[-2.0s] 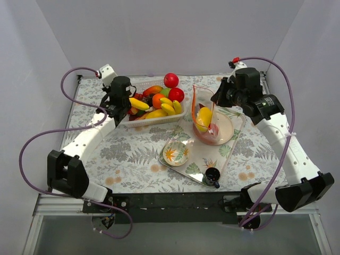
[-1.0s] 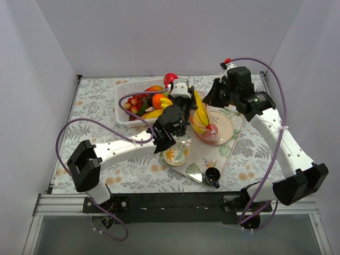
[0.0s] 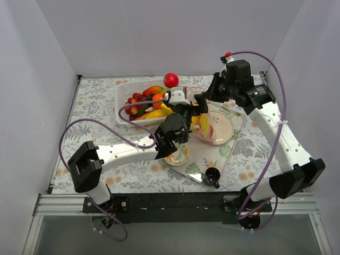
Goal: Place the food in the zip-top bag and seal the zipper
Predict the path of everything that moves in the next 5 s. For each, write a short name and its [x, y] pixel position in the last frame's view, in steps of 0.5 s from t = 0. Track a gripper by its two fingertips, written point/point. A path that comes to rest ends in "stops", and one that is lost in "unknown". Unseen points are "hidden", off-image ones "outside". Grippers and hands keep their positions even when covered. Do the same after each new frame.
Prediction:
clear zip-top bag with orange zipper: [201, 114] [207, 106] [202, 108] [207, 107] [204, 105] [209, 103] [213, 100] [210, 100] [213, 101] stops
single yellow banana: [204, 121] [212, 108] [205, 111] [213, 110] [209, 108] [212, 109] [218, 104] [215, 104] [217, 106] stops
yellow mango: [194, 121] [201, 112] [194, 113] [201, 113] [199, 109] [202, 110] [208, 107] [204, 107] [207, 111] stops
pinkish-red peach: [206, 131] [214, 122] [203, 126] [214, 126] [207, 124] [212, 122] [223, 117] [218, 118] [223, 119] [226, 117] [225, 118]
dark maroon fruit: hidden [203, 99] [195, 102] hidden hidden hidden [216, 93] [211, 93] stops
robot's left gripper: [186, 93]/[205, 92] [173, 81]/[178, 79] [187, 106]/[193, 104] [188, 108]/[193, 106] [196, 97]/[196, 97] [198, 99]/[205, 97] [166, 90]/[180, 84] [149, 85]/[165, 79] [158, 79]/[175, 77] [161, 77]/[178, 77] [164, 79]/[180, 79]
robot's right gripper: [205, 95]/[205, 95] [212, 89]/[212, 89] [211, 88]/[211, 88] [211, 88]/[211, 88] [214, 88]/[214, 88] [219, 85]/[219, 85] [222, 77]/[222, 77] [222, 78]/[222, 78] [223, 80]/[223, 80] stops

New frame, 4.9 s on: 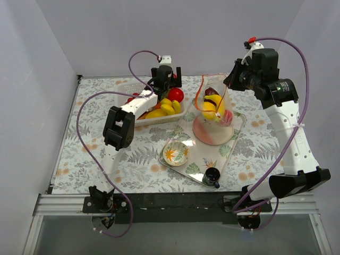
clear zip-top bag with orange zipper: [214, 101] [215, 103] [214, 103] [213, 105] [213, 108] [214, 109] [214, 109] [218, 108] stops
single yellow banana: [218, 105] [218, 107] [217, 107] [217, 109] [216, 112] [219, 114] [219, 115] [225, 113] [227, 115] stops
red apple: [170, 79] [169, 78] [167, 73] [170, 68] [200, 93] [210, 110] [211, 106] [215, 104] stops
yellow mango: [209, 110] [209, 113] [209, 113] [209, 116] [207, 118] [208, 120] [209, 118] [213, 117] stops
pinkish-red peach: [225, 117] [226, 118] [225, 119] [224, 121] [223, 124] [224, 125] [224, 126] [230, 124] stops
dark maroon fruit: [211, 94] [210, 96] [210, 96] [210, 99] [210, 101] hidden hidden [218, 99] stops
robot's left gripper: [164, 79]/[180, 79] [166, 78]/[179, 77] [162, 74]/[176, 73] [160, 65]/[174, 63] [198, 96]/[211, 96] [205, 104]/[222, 102] [186, 87]/[206, 86] [166, 83]/[182, 89] [172, 87]/[187, 95] [172, 89]/[187, 97] [173, 90]/[184, 96]
robot's right gripper: [225, 81]/[225, 81] [225, 82]/[225, 82] [225, 82]/[225, 82] [224, 85]/[224, 85] [223, 89]/[223, 89] [221, 90]/[221, 90] [225, 88]/[225, 88] [229, 88]/[229, 88] stops

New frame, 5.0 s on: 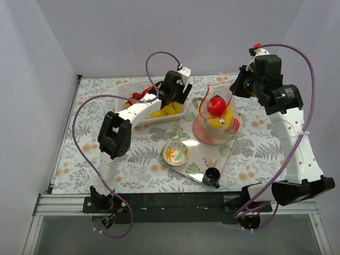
clear zip-top bag with orange zipper: [220, 108] [219, 109] [217, 110] [213, 111] [213, 111] [212, 110] [214, 108] [214, 107] [216, 106] [220, 106] [221, 105]
single yellow banana: [227, 115] [226, 115] [224, 116] [222, 115] [223, 113] [222, 111] [223, 108] [223, 108] [225, 110] [228, 108] [230, 104]
red apple: [217, 106] [215, 107] [213, 107] [214, 108] [214, 107] [212, 105] [212, 102] [212, 101] [217, 100] [220, 100] [222, 98]
bright red tomato: hidden hidden [177, 78] [200, 99] [209, 110] [206, 110] [208, 108] [210, 107] [214, 105] stops
yellow mango: [215, 119] [214, 120] [211, 120] [207, 121] [206, 120] [205, 119] [207, 117] [207, 115] [210, 113] [213, 114] [215, 113]
pinkish-red peach: [232, 125] [230, 125] [228, 126] [223, 128] [224, 127] [222, 126] [223, 124] [221, 124] [221, 126] [226, 125] [231, 121]
dark maroon fruit: [218, 100] [216, 100] [215, 102] hidden hidden hidden [212, 98] [211, 97] hidden hidden hidden
robot's left gripper: [173, 90]/[184, 96] [169, 79]/[181, 84] [174, 74]/[187, 78] [207, 101]/[219, 101] [209, 102]/[226, 99] [207, 96]/[218, 95] [190, 99]/[201, 97] [193, 108]/[197, 107] [211, 92]/[211, 92] [201, 95]/[201, 95] [202, 96]/[204, 96]
robot's right gripper: [231, 88]/[231, 88] [231, 88]/[231, 88] [228, 89]/[228, 89] [222, 90]/[222, 90] [221, 91]/[221, 91] [223, 87]/[223, 87] [223, 85]/[223, 85] [224, 85]/[224, 85] [225, 93]/[225, 93] [230, 87]/[230, 87] [228, 82]/[228, 82]

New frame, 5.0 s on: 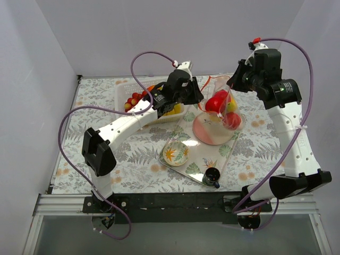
clear zip-top bag with orange zipper: [222, 105] [216, 105] [224, 105] [217, 106] [220, 111] [215, 111] [214, 112] [213, 113] [212, 113] [210, 113] [208, 114]
single yellow banana: [231, 104] [222, 106] [236, 103] [224, 106] [231, 110] [222, 108] [223, 109] [220, 109] [219, 109] [219, 110] [216, 111]
red apple: [222, 98] [215, 98] [227, 99] [216, 101] [219, 107] [213, 104] [212, 106] [210, 107] [209, 107] [208, 108] [205, 109]
bright red tomato: [214, 105] [207, 104] [216, 107] [210, 109] [211, 116] [207, 113] [205, 114] [204, 115] [203, 116] [202, 116] [199, 118]
yellow mango: [215, 113] [207, 113] [219, 115] [212, 117] [216, 124] [211, 122] [209, 123] [208, 124] [207, 124] [205, 125] [203, 126]
pinkish-red peach: [232, 121] [222, 123] [237, 123] [226, 124] [233, 129] [226, 124] [225, 126] [224, 126] [223, 127] [221, 128] [219, 129]
dark maroon fruit: hidden hidden [228, 95] [214, 97] [219, 103] [212, 100] [211, 101] [209, 102] [208, 103] [206, 103] [204, 104]
robot's left gripper: [202, 97]/[204, 97] [190, 96]/[204, 96] [172, 93]/[187, 91] [160, 90]/[174, 87] [153, 89]/[166, 85] [151, 96]/[162, 87] [152, 104]/[162, 92] [156, 105]/[166, 95] [151, 96]/[161, 87] [145, 95]/[155, 87] [141, 99]/[151, 91]
robot's right gripper: [228, 82]/[228, 82] [233, 81]/[233, 81] [234, 81]/[234, 81] [233, 84]/[233, 84] [230, 88]/[230, 88] [227, 86]/[227, 86] [224, 87]/[224, 87] [223, 88]/[223, 88] [222, 89]/[222, 89] [220, 89]/[220, 89] [216, 90]/[216, 90]

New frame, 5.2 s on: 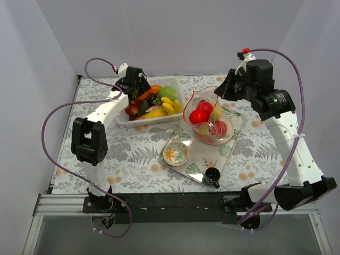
clear zip-top bag with orange zipper: [207, 114] [205, 114] [204, 115] [205, 115] [206, 115] [205, 115] [205, 116] [205, 116] [203, 116] [200, 114] [199, 113]
single yellow banana: [216, 112] [214, 111] [212, 112] [214, 112] [213, 111] [213, 112] [214, 113] [213, 113] [212, 113] [208, 110] [209, 109]
red apple: [205, 109] [203, 109] [202, 109] [203, 110] [203, 111] [203, 110] [204, 111] [203, 112] [201, 111] [197, 109] [196, 109]
bright red tomato: [199, 118] [197, 118] [196, 118] [198, 120] [198, 120] [198, 120] [197, 120] [197, 121] [195, 120] [192, 117] [190, 117]
pinkish-red peach: [218, 129] [217, 129] [216, 128] [218, 129] [219, 129] [218, 130] [218, 131] [218, 131] [216, 131] [211, 127] [211, 126]
dark maroon fruit: [203, 105] [202, 105] [201, 105] [201, 106] [201, 106] [202, 106] [202, 106] [201, 107] [200, 107] [196, 105] hidden
dark mangosteen with green cap: [152, 99] [152, 99] [152, 99] hidden hidden hidden hidden [156, 90] [164, 87] [181, 89] [196, 99]
robot's left gripper: [135, 95]/[146, 87] [137, 91]/[149, 86] [154, 101]/[162, 95] [150, 105]/[158, 97] [148, 102]/[156, 94] [149, 102]/[156, 95] [149, 99]/[157, 92] [154, 93]/[161, 86] [154, 80]/[163, 74] [178, 90]/[188, 87] [192, 103]/[205, 101]
robot's right gripper: [215, 91]/[215, 91] [215, 91]/[215, 91] [212, 91]/[212, 91] [214, 92]/[214, 92] [214, 92]/[214, 92] [215, 92]/[215, 92] [215, 92]/[215, 92] [215, 94]/[215, 94] [211, 94]/[211, 94] [208, 89]/[208, 89] [206, 87]/[206, 87]

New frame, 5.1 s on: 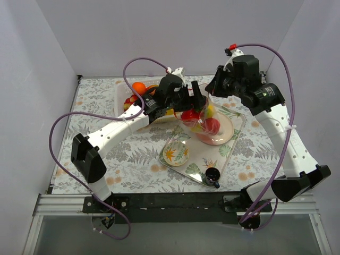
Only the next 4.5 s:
clear zip-top bag with orange zipper: [199, 113] [199, 111] [172, 124] [151, 139] [143, 142] [143, 138] [141, 136] [137, 138] [136, 136] [137, 133]
single yellow banana: [209, 109] [210, 108] [182, 119] [159, 131] [151, 133] [152, 129] [150, 128] [147, 134] stops
red apple: [195, 109] [196, 107] [167, 119] [145, 136] [137, 138] [135, 132] [132, 131] [130, 131] [130, 129] [131, 127]
bright red tomato: [190, 116] [191, 114] [162, 130] [144, 147] [136, 149] [133, 145] [132, 144] [128, 142] [128, 136] [130, 133]
yellow mango: [196, 125] [197, 123] [170, 138] [150, 151] [142, 152] [141, 149] [140, 148] [132, 148] [129, 145] [129, 143]
pinkish-red peach: [211, 126] [213, 123] [187, 136] [165, 146] [156, 146] [156, 142] [154, 141] [147, 148] [144, 149] [143, 149]
dark mangosteen with green cap: [200, 102] [201, 102] [175, 115] [149, 130] [141, 134] [142, 130] [140, 129] [137, 131] [139, 129] [142, 126]
robot's left gripper: [192, 106]/[207, 103] [188, 96]/[198, 93] [152, 109]/[163, 109] [134, 123]/[134, 123] [128, 127]/[133, 124] [114, 138]/[119, 135] [118, 138]/[118, 138] [119, 131]/[119, 131] [118, 119]/[118, 119] [122, 117]/[122, 117]
robot's right gripper: [207, 88]/[207, 88] [207, 86]/[207, 86] [178, 92]/[178, 92] [148, 116]/[148, 116] [138, 121]/[138, 121] [137, 113]/[137, 113] [136, 110]/[136, 110] [135, 121]/[135, 121] [134, 118]/[139, 116] [147, 133]/[158, 124]

